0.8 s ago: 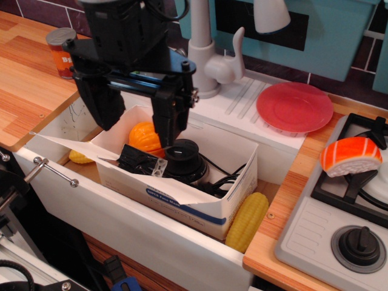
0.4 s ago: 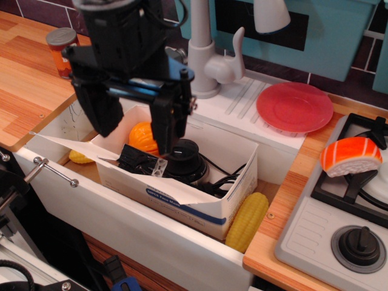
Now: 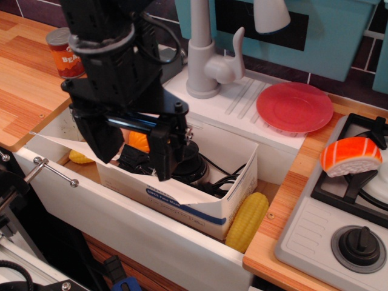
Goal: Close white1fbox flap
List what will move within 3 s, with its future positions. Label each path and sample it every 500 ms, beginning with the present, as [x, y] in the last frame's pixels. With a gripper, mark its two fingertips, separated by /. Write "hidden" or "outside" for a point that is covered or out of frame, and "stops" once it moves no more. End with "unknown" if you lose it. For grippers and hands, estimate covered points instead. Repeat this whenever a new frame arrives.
white cardboard box flap: [135, 172] [134, 171] [134, 168] [133, 164] [149, 150] [167, 138] [176, 146]
black robot gripper: [107, 162]/[164, 180] [108, 186]/[160, 201] [113, 188]/[161, 204] [118, 190]/[163, 207] [142, 164]/[181, 179] [170, 140]/[203, 152] [194, 148]/[223, 162]

